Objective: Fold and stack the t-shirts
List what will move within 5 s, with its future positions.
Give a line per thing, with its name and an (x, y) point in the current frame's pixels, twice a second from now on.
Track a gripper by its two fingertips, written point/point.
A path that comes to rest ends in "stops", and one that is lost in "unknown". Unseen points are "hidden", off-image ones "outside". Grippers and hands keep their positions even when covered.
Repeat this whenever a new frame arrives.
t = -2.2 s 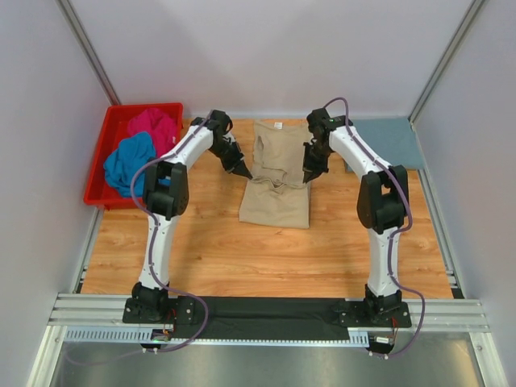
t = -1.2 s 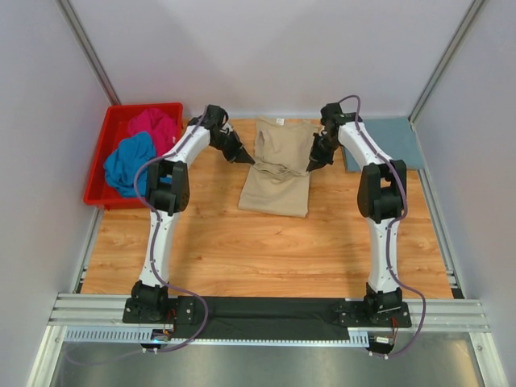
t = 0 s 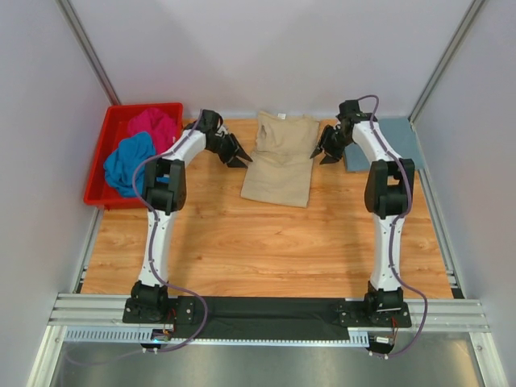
tan t-shirt: (281, 160) (281, 160) (282, 161) (283, 163) (283, 181) (282, 197) stops
robot's left gripper: (247, 166)/(252, 161) (234, 189)/(240, 185) (238, 197)/(245, 193) (247, 196)/(247, 196) (241, 224)/(241, 224) (233, 240)/(242, 236) (242, 247)/(251, 242) (243, 247)/(250, 243) (247, 247)/(247, 247) (246, 247)/(246, 247) (246, 239)/(246, 239)
robot's right gripper: (312, 158)/(321, 163) (308, 188)/(318, 193) (304, 200)/(312, 203) (307, 209)/(307, 209) (315, 230)/(315, 230) (318, 251)/(323, 254) (314, 247)/(324, 252) (314, 249)/(323, 253) (318, 251)/(318, 251) (321, 245)/(321, 245) (324, 241)/(324, 241)

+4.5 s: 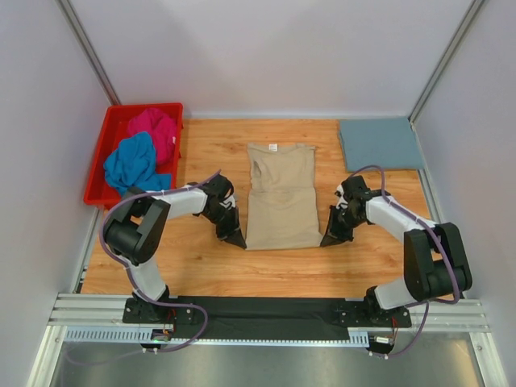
tan t-shirt: (282, 198) (283, 194) (282, 182) (283, 174) (283, 168) (282, 163) (282, 163) (283, 164) (285, 167) (286, 179) (286, 198)
robot's left gripper: (246, 247)/(246, 247) (246, 238)/(246, 238) (248, 204)/(248, 204) (249, 157)/(249, 157) (246, 140)/(246, 140) (252, 131)/(252, 131) (232, 137)/(237, 130) (253, 179)/(262, 174) (249, 187)/(257, 184) (247, 199)/(247, 199) (236, 210)/(245, 206)
robot's right gripper: (322, 245)/(322, 245) (324, 240)/(324, 240) (322, 203)/(322, 203) (318, 159)/(318, 159) (313, 139)/(313, 139) (309, 133)/(309, 133) (308, 146)/(317, 151) (309, 171)/(319, 175) (313, 190)/(313, 191) (315, 205)/(315, 205) (316, 221)/(330, 225)

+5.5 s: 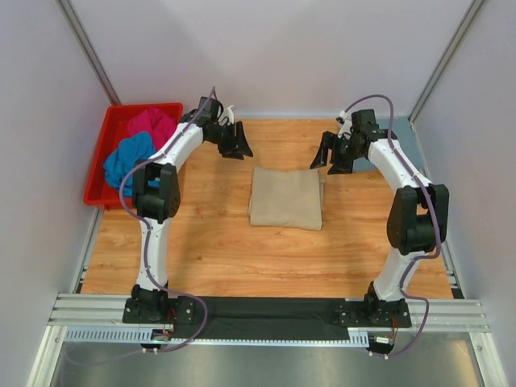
tan t-shirt: (286, 198) (286, 198) (286, 198) (287, 198) (290, 197) (298, 193) stops
robot's left gripper: (245, 158)/(253, 155) (248, 166)/(255, 164) (252, 174)/(259, 172) (260, 166)/(260, 166) (265, 159)/(265, 159) (267, 158)/(275, 156) (245, 176)/(254, 174) (240, 198)/(250, 196) (243, 198)/(253, 195) (248, 208)/(253, 207) (251, 205)/(257, 204)
robot's right gripper: (312, 167)/(328, 173) (307, 172)/(322, 176) (306, 174)/(318, 177) (309, 172)/(311, 172) (314, 171)/(315, 171) (327, 171)/(337, 176) (329, 173)/(344, 182) (325, 190)/(327, 191) (326, 184)/(338, 191) (334, 189)/(336, 191) (332, 186)/(333, 186)

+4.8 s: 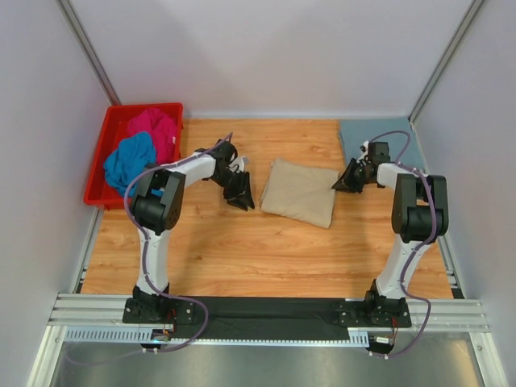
tan t-shirt: (300, 192) (298, 190) (297, 189) (297, 189) (297, 189) (297, 189) (297, 189) (297, 189) (295, 189) (303, 176) (325, 165)
robot's left gripper: (248, 209)/(254, 207) (267, 204)/(273, 203) (264, 202)/(270, 201) (271, 180)/(278, 178) (273, 184)/(281, 182) (264, 181)/(274, 178) (247, 215)/(257, 213) (247, 209)/(257, 207) (247, 204)/(256, 203) (242, 208)/(252, 207) (236, 210)/(247, 209)
robot's right gripper: (333, 187)/(334, 188) (330, 182)/(331, 182) (329, 181)/(331, 182) (333, 174)/(334, 175) (324, 217)/(325, 218) (326, 194)/(339, 202) (325, 181)/(338, 188) (320, 187)/(331, 192) (322, 192)/(324, 193) (326, 166)/(327, 166) (345, 153)/(345, 153)

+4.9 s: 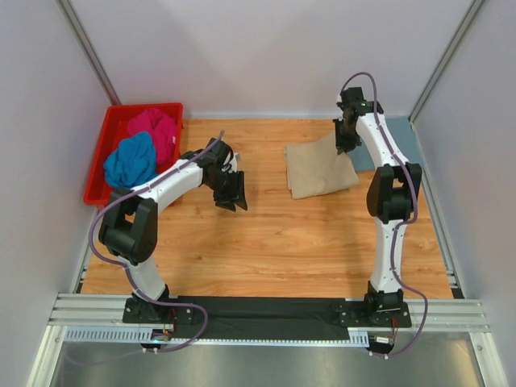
tan t-shirt: (320, 168) (369, 139) (370, 143) stops
robot's left gripper: (236, 210)/(247, 209) (238, 217)/(248, 215) (239, 219)/(250, 218) (240, 219)/(251, 218) (232, 235)/(243, 234) (236, 231)/(247, 230) (237, 231)/(248, 230) (237, 229)/(248, 228) (242, 203)/(252, 203) (241, 210)/(251, 210) (238, 203)/(249, 203)
robot's right gripper: (343, 154)/(344, 154) (387, 121)/(388, 121) (401, 136)/(414, 138) (395, 130)/(407, 135) (393, 123)/(405, 129) (391, 130)/(396, 132) (392, 131)/(392, 131) (394, 121)/(403, 128) (403, 124)/(406, 126) (356, 166)/(357, 167) (353, 174)/(355, 175)

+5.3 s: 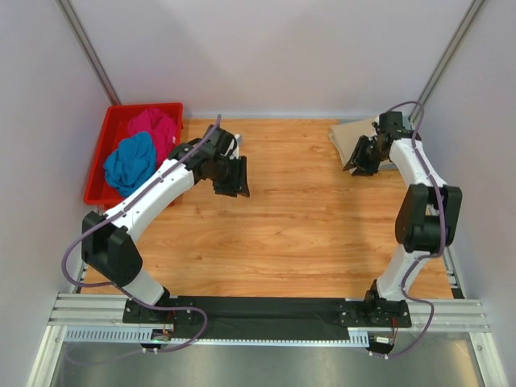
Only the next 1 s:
robot's left gripper: (238, 195)/(249, 195) (225, 168)/(250, 168) (227, 168)/(251, 169)
robot's right gripper: (345, 170)/(352, 174) (336, 168)/(359, 181) (338, 172)/(360, 186)

